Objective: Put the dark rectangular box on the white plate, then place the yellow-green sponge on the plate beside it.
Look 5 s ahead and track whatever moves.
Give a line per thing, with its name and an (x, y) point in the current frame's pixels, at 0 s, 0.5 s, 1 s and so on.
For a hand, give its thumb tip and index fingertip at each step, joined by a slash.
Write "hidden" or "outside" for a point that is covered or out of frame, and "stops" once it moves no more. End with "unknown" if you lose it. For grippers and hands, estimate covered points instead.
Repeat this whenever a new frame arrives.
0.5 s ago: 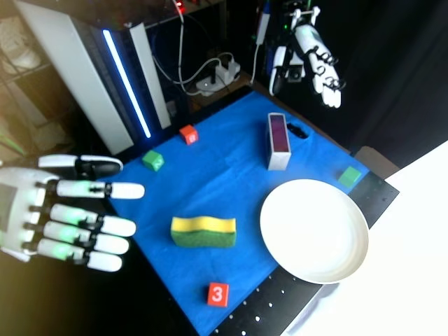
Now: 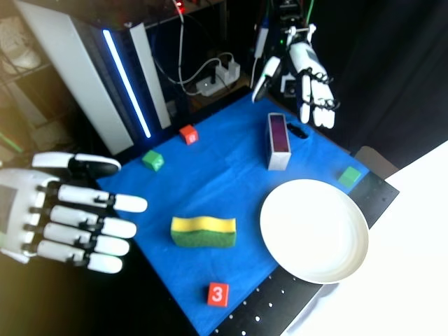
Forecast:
dark purple and white rectangular box: (278, 141) (278, 140) (279, 139) (284, 142) (305, 163) (324, 194) (329, 216) (328, 223) stops
left robot hand: (118, 167)/(146, 205) (118, 169)/(146, 204) (117, 170)/(147, 204) (117, 171)/(147, 203) (118, 174)/(149, 203) (119, 177)/(150, 205) (120, 179)/(151, 208) (122, 176)/(151, 209) (136, 174)/(168, 204) (166, 177)/(210, 201) (196, 185)/(246, 215)
right robot hand: (254, 100)/(305, 121) (260, 109)/(299, 128) (266, 117)/(293, 134) (274, 127)/(295, 143) (295, 143)/(324, 163) (312, 178)/(345, 196) (313, 199)/(351, 224) (298, 186)/(348, 220) (276, 143)/(336, 170) (263, 107)/(317, 117) (260, 95)/(316, 96)

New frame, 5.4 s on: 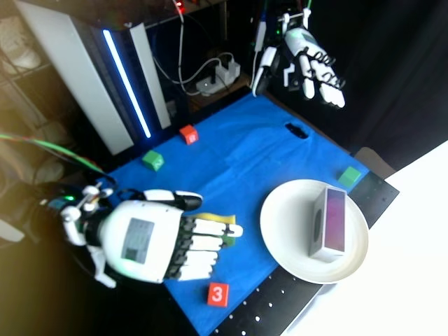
yellow-green sponge: (204, 230) (205, 230) (212, 230) (213, 230) (223, 206) (246, 207) (270, 215) (295, 223) stops
left robot hand: (200, 202)/(241, 231) (201, 199)/(238, 231) (204, 198)/(243, 232) (207, 217)/(239, 233) (222, 194)/(247, 201) (242, 181)/(280, 191) (262, 172)/(317, 189) (283, 164)/(355, 187) (247, 145)/(316, 159) (211, 125)/(277, 130) (168, 135)/(201, 152)
right robot hand: (255, 95)/(309, 97) (252, 92)/(308, 95) (252, 91)/(306, 93) (254, 91)/(305, 92) (254, 91)/(304, 92) (254, 91)/(303, 92) (253, 91)/(304, 92) (253, 90)/(304, 92) (254, 84)/(309, 80) (255, 77)/(315, 68) (253, 65)/(317, 57)

